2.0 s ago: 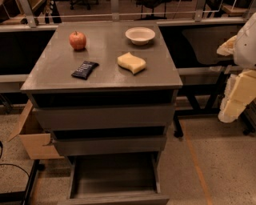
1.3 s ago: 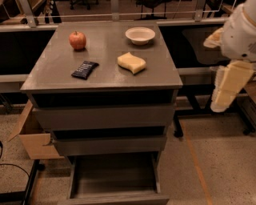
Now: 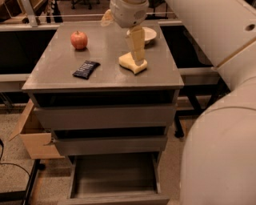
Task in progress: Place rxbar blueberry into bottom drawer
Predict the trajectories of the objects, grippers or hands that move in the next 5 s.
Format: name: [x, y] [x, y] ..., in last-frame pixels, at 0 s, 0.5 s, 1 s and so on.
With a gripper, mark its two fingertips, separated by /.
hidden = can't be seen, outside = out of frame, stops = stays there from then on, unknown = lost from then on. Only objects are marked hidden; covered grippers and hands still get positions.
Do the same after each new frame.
robot gripper with yellow fingers: [102, 24]/[139, 63] [93, 23]/[132, 60] [84, 22]/[125, 56] [71, 27]/[114, 57] [58, 31]/[102, 58] [49, 41]/[93, 62] [48, 49]/[90, 70] [52, 53]/[92, 72] [57, 58]/[95, 75] [60, 61]/[96, 76] [63, 63]/[96, 76]

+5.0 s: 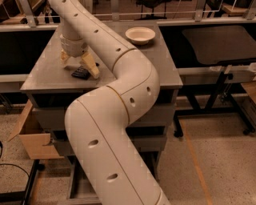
robot gripper with yellow fingers: [63, 63]/[96, 76] [64, 64]/[97, 76] [64, 64]/[97, 76] [66, 67]/[96, 76] [67, 67]/[96, 76] [68, 67]/[95, 76] [68, 68]/[94, 76] [69, 68]/[94, 76] [70, 67]/[92, 75] [70, 66]/[89, 74] [71, 66]/[87, 74]

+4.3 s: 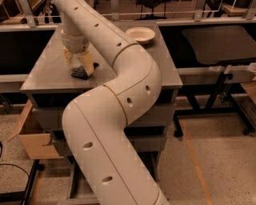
dark blue snack bar: [85, 70] [84, 69] [84, 68] [84, 66] [87, 62] [92, 53] [96, 47] [96, 51] [98, 60] [100, 69] [103, 78]
robot gripper with yellow fingers: [70, 66]/[90, 74] [71, 66]/[88, 74] [72, 67]/[86, 73] [73, 66]/[85, 72] [76, 62]/[88, 68] [81, 52]/[93, 60] [84, 46]/[96, 56] [84, 51]/[97, 60] [85, 60]/[98, 69] [87, 69]/[100, 79] [89, 78]/[102, 89]

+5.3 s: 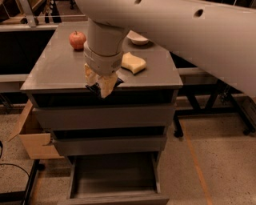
dark blue snack bar: [105, 84] [110, 98] [114, 106] [116, 113] [118, 119] [120, 129] [121, 141] [122, 150] [124, 152] [127, 158] [129, 163]
robot gripper with yellow fingers: [91, 84]/[104, 96] [97, 96]/[108, 110] [100, 105]/[111, 118] [103, 111]/[113, 124] [106, 117]/[114, 130] [109, 127]/[117, 140] [112, 139]/[119, 152] [113, 147]/[119, 161] [115, 149]/[121, 162] [120, 154]/[124, 166] [122, 158]/[126, 170]

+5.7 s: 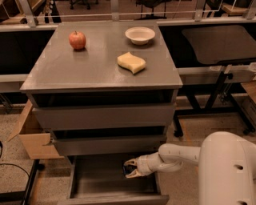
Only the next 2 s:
dark blue snack bar: [130, 169] [131, 171] [130, 171] [128, 177] [123, 188]
robot gripper with yellow fingers: [124, 164]/[126, 177] [125, 167]/[127, 179] [124, 167]/[126, 179] [124, 166]/[127, 183] [124, 158]/[131, 191]

